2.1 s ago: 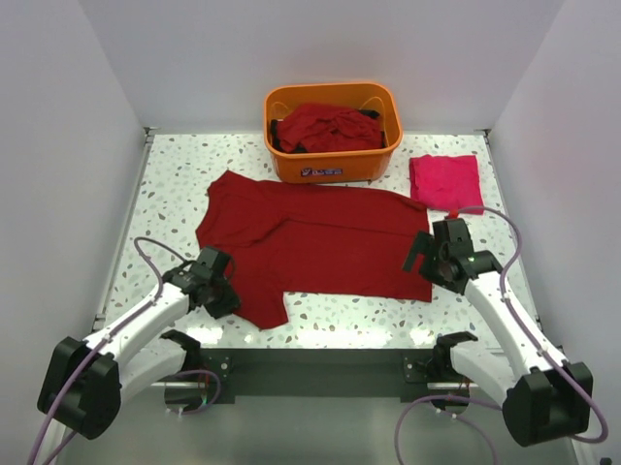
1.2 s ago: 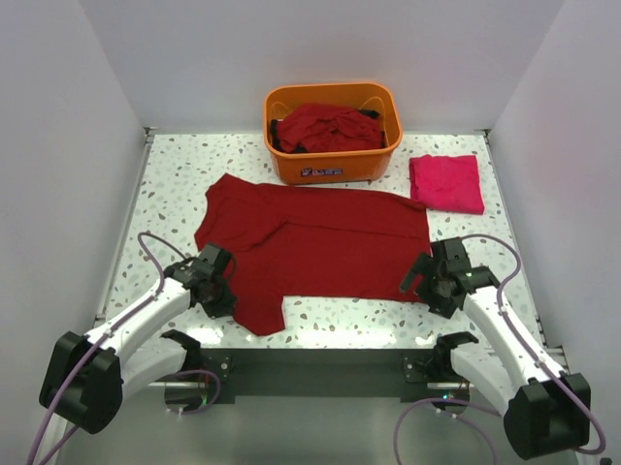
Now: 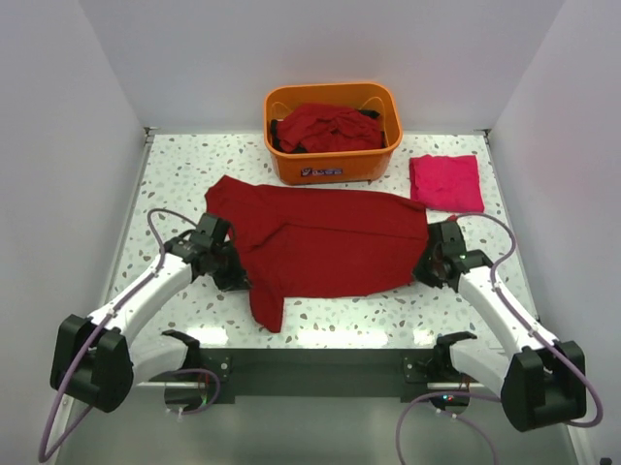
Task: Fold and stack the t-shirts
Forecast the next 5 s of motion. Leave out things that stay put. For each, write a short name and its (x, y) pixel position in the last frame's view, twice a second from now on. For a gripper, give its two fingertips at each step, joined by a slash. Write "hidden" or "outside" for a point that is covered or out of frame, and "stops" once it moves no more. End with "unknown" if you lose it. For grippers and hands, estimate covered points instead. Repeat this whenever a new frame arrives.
dark red t-shirt: (312, 244) (311, 234) (312, 224) stops
robot's left gripper: (252, 285)/(252, 285) (250, 244)/(250, 244) (250, 218)/(250, 218) (245, 202)/(245, 202) (231, 195)/(255, 180) (229, 231)/(255, 216) (243, 232)/(255, 224) (254, 211)/(254, 211) (256, 189)/(272, 177) (239, 211)/(264, 194) (236, 234)/(260, 218)
robot's right gripper: (415, 276)/(415, 276) (413, 252)/(413, 252) (423, 244)/(423, 244) (418, 236)/(418, 236) (407, 218)/(430, 228) (380, 235)/(410, 242) (379, 247)/(409, 253) stops

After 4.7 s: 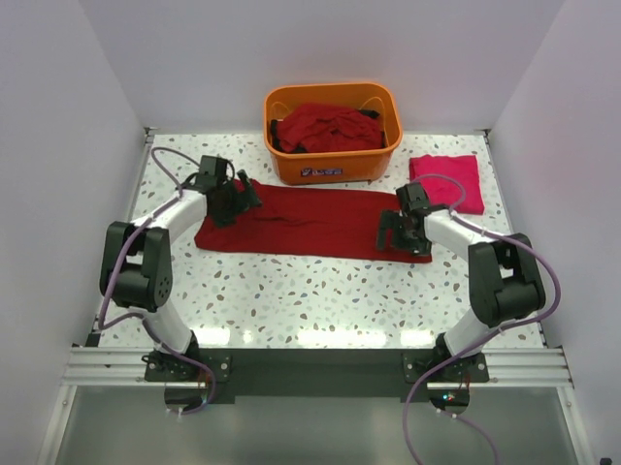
dark red t-shirt: (312, 222) (311, 227) (302, 251) (301, 257) stops
robot's left gripper: (237, 221)/(261, 205) (232, 242)/(257, 226) (223, 272)/(249, 255) (237, 257)/(264, 242) (260, 226)/(285, 212) (248, 214)/(275, 201) (236, 252)/(260, 241) (246, 253)/(254, 249) (257, 227)/(257, 227) (274, 220)/(277, 219) (255, 219)/(284, 209)
robot's right gripper: (381, 249)/(412, 254) (382, 254)/(411, 259) (371, 288)/(402, 293) (371, 285)/(402, 290) (374, 283)/(406, 288) (374, 278)/(406, 283) stops

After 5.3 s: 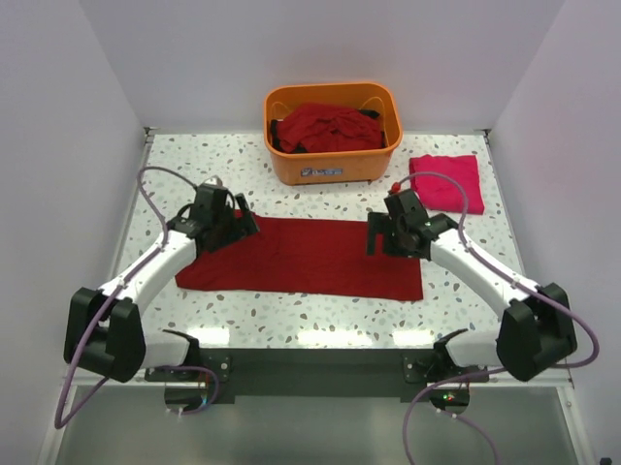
dark red t-shirt: (301, 257) (303, 249) (296, 252) (296, 252) (296, 252) (296, 252) (295, 253) (295, 252) (294, 250) (291, 245) (282, 238)
robot's left gripper: (229, 242)/(257, 228) (222, 241)/(246, 224) (224, 207)/(247, 190) (226, 209)/(255, 195) (325, 299)/(354, 313) (358, 337)/(379, 357) (368, 341)/(371, 344) (369, 339)/(369, 339) (366, 337)/(366, 337) (355, 309)/(355, 309) (322, 271)/(322, 271)
robot's right gripper: (369, 250)/(401, 253) (356, 254)/(386, 255) (334, 297)/(363, 295) (347, 256)/(379, 259) (392, 274)/(419, 287) (390, 287)/(411, 297) (396, 293)/(402, 296) (401, 292)/(412, 297) (401, 290)/(403, 291) (398, 263)/(398, 263) (357, 227)/(357, 227)

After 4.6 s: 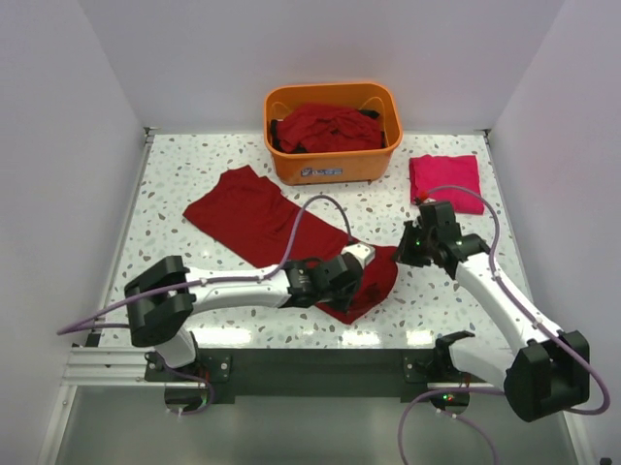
dark red t-shirt: (290, 243) (281, 238) (272, 232) (271, 232) (271, 232) (270, 232) (269, 232) (271, 236) (314, 257) (322, 260) (308, 256)
robot's left gripper: (352, 302)/(352, 302) (314, 267)/(314, 267) (271, 252)/(271, 252) (258, 248)/(258, 248) (236, 249)/(268, 244) (276, 259)/(308, 263) (306, 287)/(322, 295) (319, 293)/(319, 293) (374, 307)/(374, 307) (352, 277)/(352, 277) (293, 262)/(293, 262)
robot's right gripper: (394, 257)/(394, 257) (349, 223)/(349, 223) (318, 210)/(318, 210) (312, 209)/(312, 209) (296, 210)/(317, 211) (328, 231)/(358, 236) (338, 243)/(357, 248) (346, 247)/(346, 247) (396, 242)/(396, 242) (374, 215)/(374, 215) (319, 201)/(319, 201)

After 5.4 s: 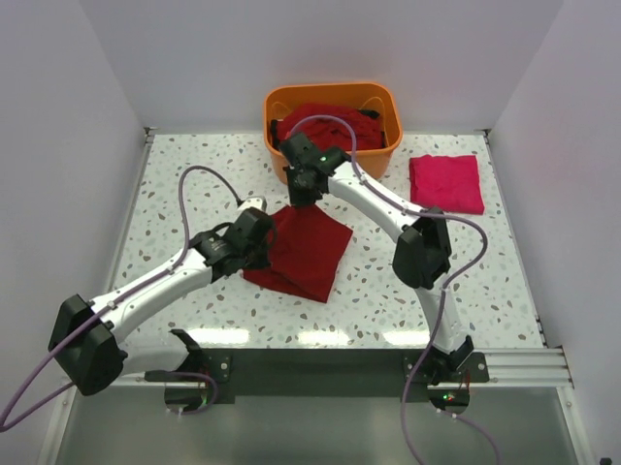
dark red t-shirt: (299, 253) (292, 253) (292, 253) (292, 253) (292, 254) (346, 239) (383, 207) (410, 186) (420, 171) (445, 173) (442, 185)
robot's left gripper: (266, 259)/(266, 259) (230, 265)/(263, 257) (222, 264)/(255, 253) (222, 265)/(255, 253) (219, 259)/(251, 246) (209, 254)/(242, 239) (204, 250)/(237, 234) (205, 248)/(238, 233) (207, 248)/(241, 233) (211, 246)/(245, 232) (214, 244)/(247, 230)
robot's right gripper: (297, 204)/(297, 204) (266, 212)/(289, 208) (293, 223)/(312, 201) (305, 228)/(322, 211) (307, 234)/(316, 227) (368, 229)/(370, 229) (410, 178)/(412, 178) (433, 155)/(435, 155) (440, 138)/(442, 138) (475, 159)/(477, 161) (466, 177)/(483, 199)

